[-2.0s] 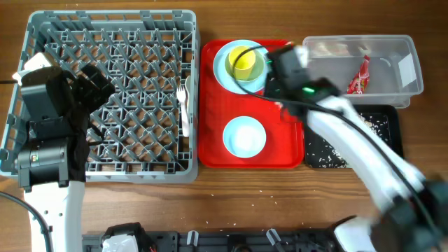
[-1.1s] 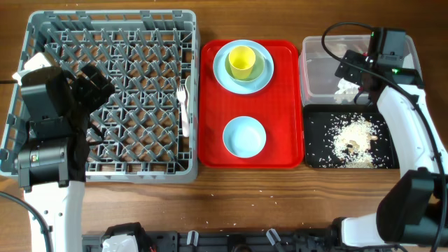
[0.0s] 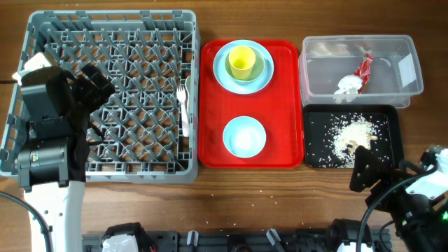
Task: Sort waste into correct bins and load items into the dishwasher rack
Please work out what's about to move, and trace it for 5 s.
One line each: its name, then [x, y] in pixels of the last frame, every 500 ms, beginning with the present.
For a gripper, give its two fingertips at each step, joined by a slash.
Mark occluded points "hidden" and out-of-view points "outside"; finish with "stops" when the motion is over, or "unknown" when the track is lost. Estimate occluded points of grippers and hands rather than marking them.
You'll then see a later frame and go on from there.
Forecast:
light blue bowl: [244, 137] [244, 137] [244, 137] [244, 137] [244, 137] [244, 137] [244, 137] [244, 137] [241, 138] [239, 138] [237, 132]
robot's left gripper: [60, 95]/[95, 69] [60, 95]/[95, 69] [60, 95]/[95, 69] [91, 94]/[123, 74] [195, 129]/[195, 129] [230, 143]/[232, 143] [231, 134]/[234, 135] [248, 136]/[252, 137] [259, 146]/[265, 148] [261, 145]/[261, 145] [258, 137]/[258, 137]

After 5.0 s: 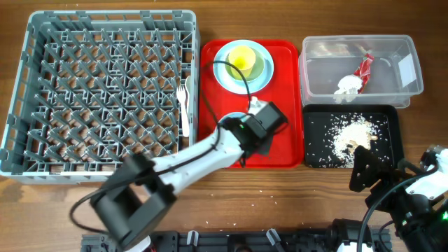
light blue bowl: [237, 132] [190, 50] [180, 39] [166, 37] [167, 46] [172, 52] stops
robot's left gripper: [258, 137]/[258, 137] [199, 44]/[199, 44] [176, 18]/[176, 18] [154, 37]/[148, 19] [141, 44]/[134, 30] [151, 22]/outside [229, 111]/[264, 114] [223, 113]/[255, 116] [231, 108]/[245, 108] [258, 33]/[268, 35] [254, 64]/[254, 64]

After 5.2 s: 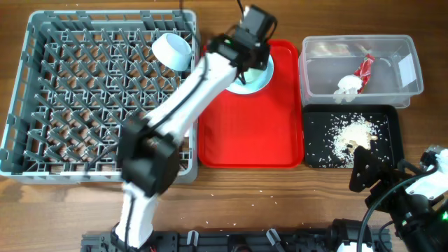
yellow cup: hidden hidden hidden hidden [175, 73] [184, 74] [193, 75] [190, 83] [186, 97] [176, 96] [171, 97]
robot's left gripper: [257, 51]/[257, 51] [200, 70]/[200, 70] [198, 68]/[198, 68] [196, 67]/[196, 67] [192, 67]/[192, 67] [197, 68]/[197, 68] [204, 70]/[205, 70] [195, 78]/[196, 77] [178, 92]/[180, 88] [154, 92]/[160, 82] [146, 88]/[150, 76]

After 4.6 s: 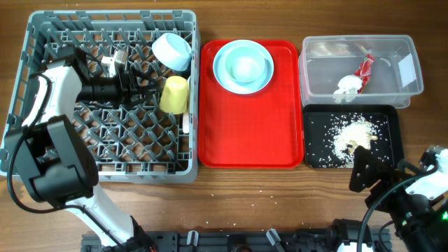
pale green bowl: [244, 65] [244, 65] [244, 65] [242, 66] [235, 68] [201, 86] [177, 121] [162, 136] [144, 139] [140, 140] [140, 140]
robot's left gripper: [153, 93]/[160, 83] [144, 83]/[149, 72] [260, 44]/[273, 47] [259, 73]/[269, 77] [261, 71]/[261, 71] [203, 116]/[203, 116] [176, 127]/[176, 127] [160, 123]/[160, 123] [133, 143]/[144, 125] [103, 89]/[123, 75] [266, 57]/[270, 57]

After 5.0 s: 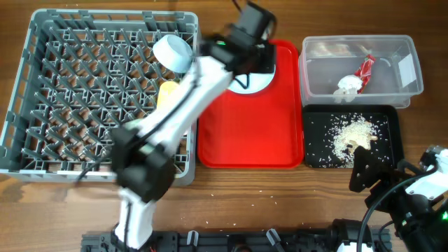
light blue plate: [245, 67] [250, 84] [253, 101] [253, 99] [237, 89] [153, 41] [131, 43] [130, 48] [144, 54] [158, 59] [160, 58]
robot's left gripper: [266, 57]/[270, 57] [260, 105]/[260, 105] [240, 85]/[254, 87] [218, 88]/[230, 89] [226, 94]/[226, 94] [91, 28]/[91, 28] [98, 7]/[98, 7] [108, 22]/[108, 22] [116, 31]/[123, 35] [112, 19]/[156, 21] [136, 34]/[180, 30]

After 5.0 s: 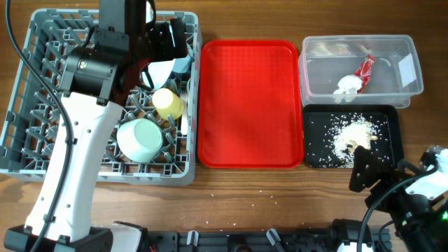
robot's left gripper: [136, 34]/[180, 30] [137, 34]/[181, 30] [137, 34]/[181, 31] [138, 34]/[181, 31] [138, 34]/[181, 31] [138, 34]/[181, 31] [137, 34]/[181, 31] [45, 95]/[100, 82] [80, 151]/[118, 141] [106, 122]/[141, 126] [114, 136]/[144, 129]
robot's right gripper: [358, 148]/[399, 161] [358, 148]/[399, 161] [371, 106]/[422, 106] [334, 126]/[379, 116] [310, 131]/[346, 126] stops

